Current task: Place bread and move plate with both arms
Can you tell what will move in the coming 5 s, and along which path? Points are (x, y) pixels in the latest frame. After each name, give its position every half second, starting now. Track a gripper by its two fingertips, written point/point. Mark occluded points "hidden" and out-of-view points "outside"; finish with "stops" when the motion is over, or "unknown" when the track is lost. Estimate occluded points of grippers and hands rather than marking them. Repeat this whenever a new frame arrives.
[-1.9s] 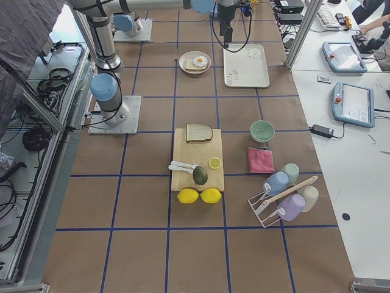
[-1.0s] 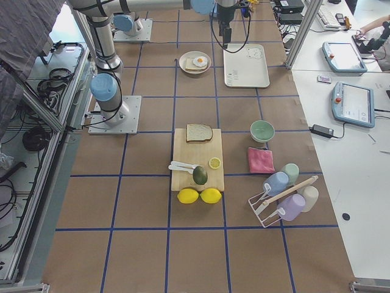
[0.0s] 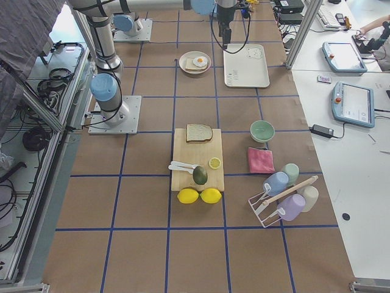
plain bread slice: (199, 132) (199, 132) (199, 132) (199, 132) (199, 132) (199, 133) (199, 134) (199, 135) (202, 133) (207, 124) (216, 88)
robot's right gripper: (221, 37)/(225, 49) (221, 37)/(224, 49) (218, 48)/(220, 59) (200, 84)/(200, 94) (193, 111)/(191, 121) (191, 120)/(190, 129) (192, 125)/(191, 133) (192, 127)/(191, 132) (192, 128)/(192, 129) (201, 118)/(201, 119) (212, 84)/(212, 84)

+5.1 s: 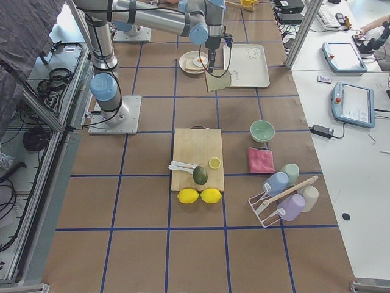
plain bread slice: (218, 80) (210, 62) (205, 60) (201, 60) (199, 59) stops
robot's left gripper: outside outside outside outside outside outside outside (202, 15)/(203, 21) (194, 36)/(197, 41) (190, 47)/(193, 51) (189, 52)/(191, 55)
robot's right gripper: (211, 75)/(211, 76) (202, 52)/(202, 53) (196, 49)/(196, 49) (195, 50)/(194, 51) (194, 51)/(194, 52) (194, 50)/(192, 53) (202, 42)/(196, 49) (211, 43)/(209, 53) (215, 38)/(218, 49) (212, 29)/(218, 41) (213, 35)/(219, 46)

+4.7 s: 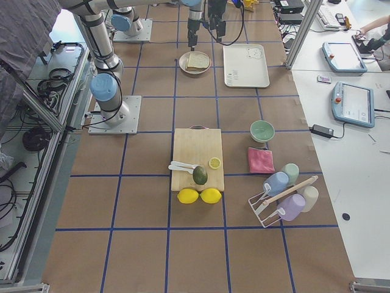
plain bread slice: (198, 60) (198, 60) (203, 57) (209, 53) (216, 50) (228, 53) (241, 55) (249, 57) stops
round cream plate: (195, 62) (195, 62) (200, 59) (206, 56) (213, 53) (226, 55) (239, 57) (247, 58) stops
bread slice with egg topping: (196, 64) (196, 64) (201, 61) (206, 57) (213, 54) (226, 56) (239, 58) (247, 60) stops
robot's left gripper: (189, 49)/(192, 53) (189, 53)/(190, 55) (191, 54)/(191, 55) (196, 50)/(196, 50) (212, 44)/(212, 44) (233, 43)/(233, 43) (240, 48)/(240, 48) (237, 51)/(237, 51) (232, 41)/(237, 44) (222, 20)/(227, 25) (208, 2)/(211, 8)

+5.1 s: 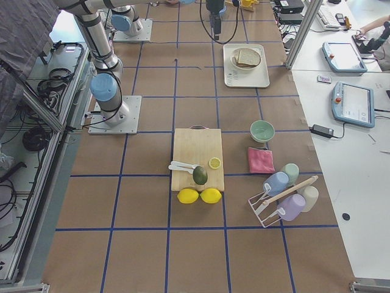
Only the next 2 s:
robot's left gripper: outside/(208, 5) outside outside stops

